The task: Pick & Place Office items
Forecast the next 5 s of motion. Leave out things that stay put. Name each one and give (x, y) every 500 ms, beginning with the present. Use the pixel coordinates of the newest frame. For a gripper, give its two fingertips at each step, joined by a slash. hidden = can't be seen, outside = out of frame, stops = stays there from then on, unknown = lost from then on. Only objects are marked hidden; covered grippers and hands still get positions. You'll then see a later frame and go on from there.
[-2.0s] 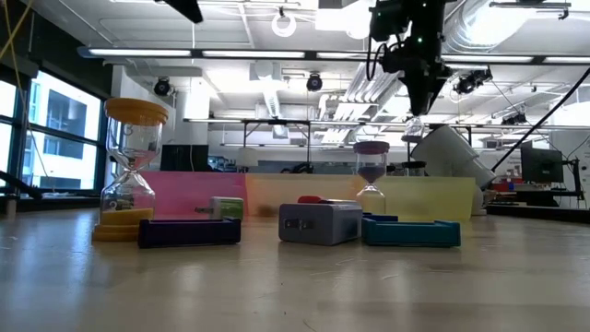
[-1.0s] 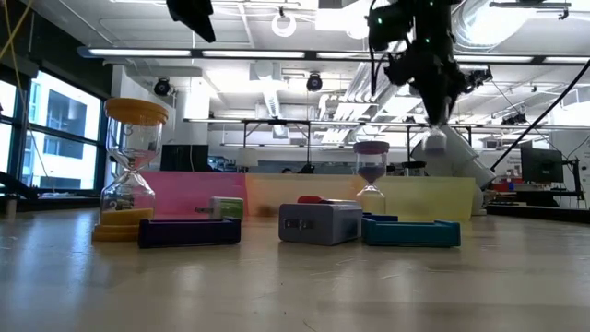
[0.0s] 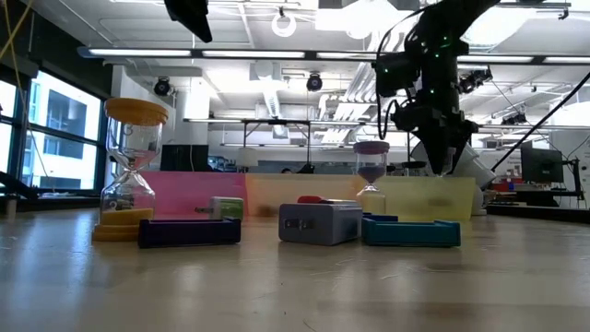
small pink hourglass: (440, 175) (440, 186) stops
robot's left gripper: (211, 41)/(208, 16) (208, 40)/(204, 13) (205, 42)/(201, 16) (206, 43)/(202, 18) (203, 42)/(201, 13) (182, 22)/outside outside outside outside outside outside
robot's right gripper: (439, 172)/(449, 172) (435, 186)/(448, 186) (426, 184)/(444, 185) (419, 156)/(436, 161) (394, 63)/(405, 83) outside outside (364, 8)/(347, 47) (354, 142)/(339, 146) (362, 189)/(342, 182) (354, 197)/(333, 187)

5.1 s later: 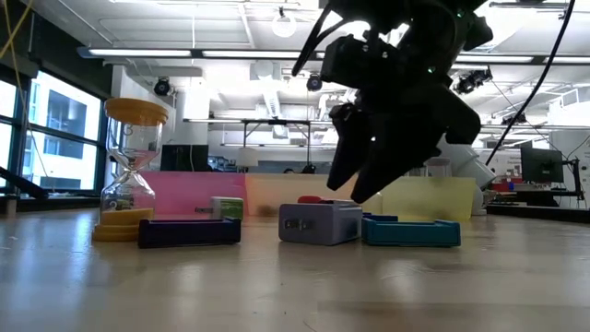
white charger: (341, 215) (341, 215) (341, 215) (341, 215) (341, 215) (345, 216) (344, 216) (340, 207) (328, 163) (316, 118) (304, 65)
robot's right gripper: (355, 198)/(333, 188) (361, 198)/(337, 188) (356, 196)/(335, 182) (360, 207)/(337, 189) (367, 220)/(338, 203) (371, 219)/(338, 205) (364, 220)/(333, 206) (357, 238)/(328, 222) (350, 234)/(340, 230) (326, 173)/(324, 174) (332, 107)/(331, 111)

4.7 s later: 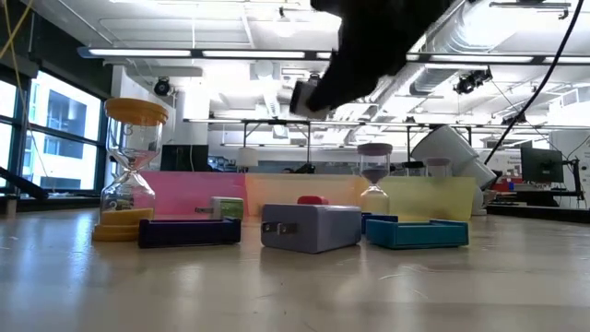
white charger: (311, 101) (300, 41) hidden hidden hidden hidden hidden hidden hidden hidden hidden
robot's left gripper: outside outside outside outside outside outside outside outside outside outside (201, 49)/(202, 47)
robot's right gripper: (311, 113)/(310, 119) (319, 85)/(320, 91) outside outside outside outside outside outside outside outside/(296, 52) outside/(317, 31)

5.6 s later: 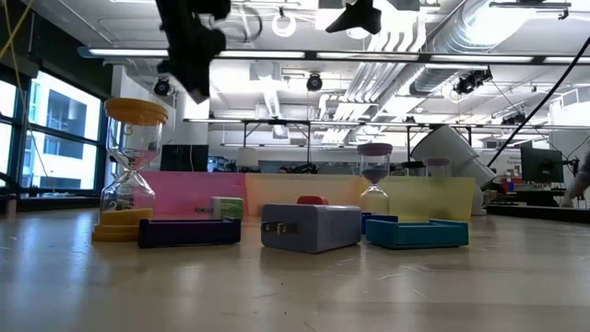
white charger: (198, 93) (199, 128) (201, 162) (199, 189) (200, 197) (200, 204) stops
robot's left gripper: (200, 103)/(206, 100) (205, 160)/(213, 158) (201, 167)/(210, 165) (196, 185)/(206, 183) (195, 191)/(206, 190) (194, 196)/(206, 194) (197, 196)/(210, 193) (200, 195)/(213, 192) (196, 157)/(207, 154) (199, 82)/(207, 74) (189, 37)/(197, 19)
robot's right gripper: outside/(327, 30) outside/(332, 37) (324, 4)/(336, 42) (325, 4)/(336, 42) (325, 8)/(337, 44) (324, 8)/(336, 44) (324, 8)/(336, 44) (324, 8)/(336, 44) (324, 5)/(336, 42) outside/(336, 28) outside/(342, 6)

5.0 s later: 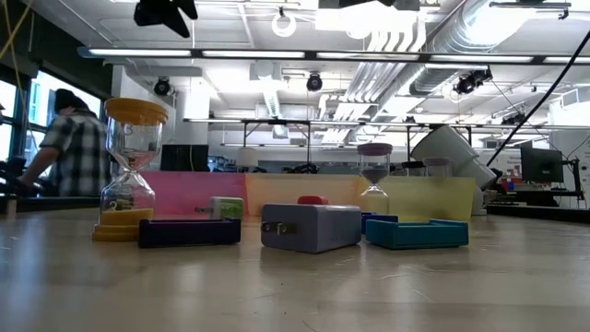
teal plastic tray: (417, 234) (417, 234) (417, 234) (417, 234) (417, 234) (417, 234) (417, 234) (417, 234) (417, 234) (423, 235) (432, 218)
robot's left gripper: (189, 37)/(197, 19) (178, 11)/outside outside outside outside outside outside outside outside outside outside
robot's right gripper: outside/(342, 6) outside outside outside/(394, 42) (461, 184)/(415, 185) (448, 196)/(397, 192) (410, 192)/(360, 188) (433, 225)/(376, 211) (450, 260)/(391, 238) (435, 259)/(407, 250) (435, 237)/(418, 234)

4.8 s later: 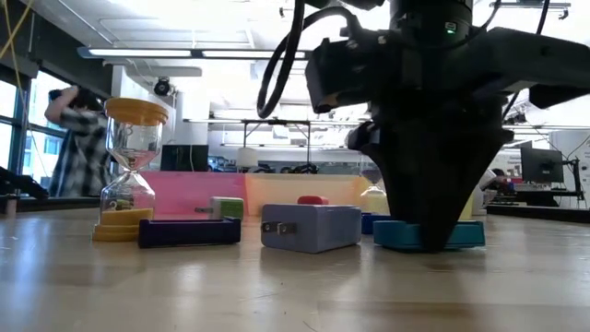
teal plastic tray: (429, 235) (420, 164) (378, 62) (342, 56) (327, 100) (311, 145) (318, 192) (320, 205) stops
robot's left gripper: outside outside outside outside outside (210, 20)/outside (215, 38)/(221, 8) stops
robot's right gripper: (433, 259)/(414, 253) (421, 172)/(408, 176) (361, 42)/(359, 53) (336, 58)/(338, 64) (305, 77)/(310, 82) (303, 141)/(309, 143) (309, 186)/(314, 187) (312, 195)/(317, 196) (311, 197)/(317, 198) (308, 195)/(317, 196) (307, 153)/(315, 154)

